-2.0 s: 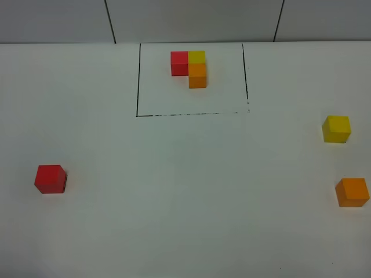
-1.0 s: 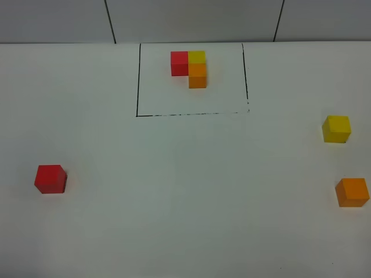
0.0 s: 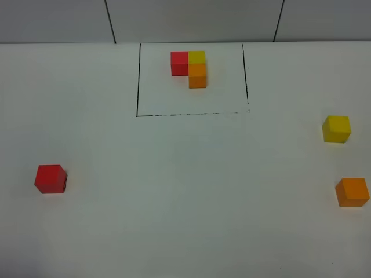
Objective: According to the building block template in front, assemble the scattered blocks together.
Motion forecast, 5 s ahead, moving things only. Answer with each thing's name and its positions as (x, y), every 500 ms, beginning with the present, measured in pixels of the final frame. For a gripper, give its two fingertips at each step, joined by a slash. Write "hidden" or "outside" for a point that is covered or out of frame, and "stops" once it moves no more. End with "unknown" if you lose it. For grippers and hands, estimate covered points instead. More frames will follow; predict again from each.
red cube: (51, 179) (51, 179) (51, 179) (51, 179) (51, 179) (51, 179) (51, 179) (50, 179) (55, 171) (88, 136) (146, 119)
left gripper: outside outside (35, 168)/(0, 171) (52, 169)/(3, 171) (65, 172)/(11, 175) (69, 179)/(18, 182) (70, 181)/(23, 184) (66, 181)/(27, 183) (67, 172)/(40, 172) (100, 140)/(77, 131) (156, 128)/(139, 112)

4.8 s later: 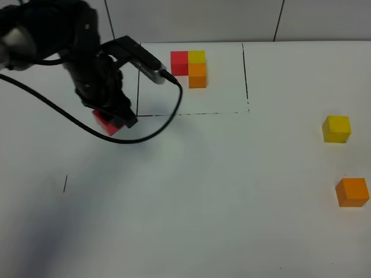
red cube: (109, 120) (185, 117) (193, 118) (195, 123) (197, 126) stops
left gripper: (121, 126)/(99, 113) (194, 131)/(182, 110) (198, 134)/(192, 111) (200, 139)/(196, 115) (201, 141)/(197, 117) (203, 143)/(198, 115) (204, 133)/(194, 101) (172, 92)/(148, 66) (92, 78)/(55, 59) (32, 111)/(6, 102) (10, 133)/(0, 127)

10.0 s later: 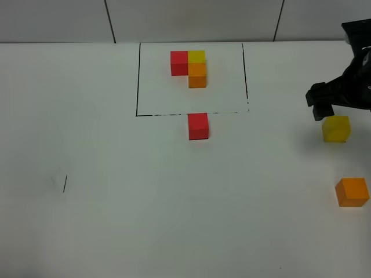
yellow cube: (336, 129) (336, 129) (336, 129) (336, 129) (336, 129) (337, 129) (330, 116) (270, 114) (241, 124) (230, 124) (228, 124)
right gripper: (318, 120)/(370, 118) (319, 125)/(368, 124) (318, 127)/(366, 125) (317, 131)/(364, 129) (316, 135)/(362, 133) (319, 140)/(358, 137) (318, 128)/(344, 120) (276, 136)/(278, 112) (254, 143)/(247, 115) (241, 142)/(236, 115) (237, 142)/(234, 115)

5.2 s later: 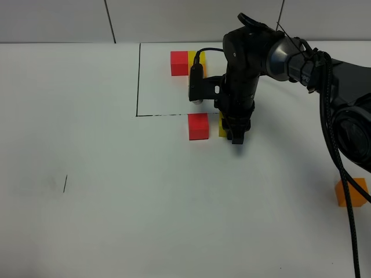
yellow cube: (228, 124) (224, 126) (222, 127) (220, 126) (220, 126) (220, 126) (220, 126) (217, 126) stops
right gripper: (237, 142)/(234, 115) (232, 145)/(229, 118) (230, 146)/(227, 119) (230, 145)/(226, 118) (230, 145)/(226, 118) (231, 145)/(226, 118) (231, 145)/(226, 118) (227, 146)/(222, 118) (227, 146)/(222, 118) stops

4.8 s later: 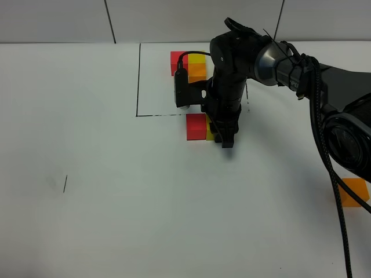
orange cube: (352, 192) (352, 192) (352, 192) (352, 192) (352, 192) (352, 192) (352, 192) (352, 192) (341, 188) (303, 175) (246, 157)
right gripper: (227, 146)/(222, 118) (220, 147)/(227, 109) (249, 125)/(276, 91) (305, 152)/(344, 139) (329, 183)/(370, 181) (330, 193)/(370, 191) (330, 198)/(370, 196) (331, 204)/(370, 201) (326, 198)/(357, 198) (289, 183)/(318, 186) (232, 167)/(260, 166)

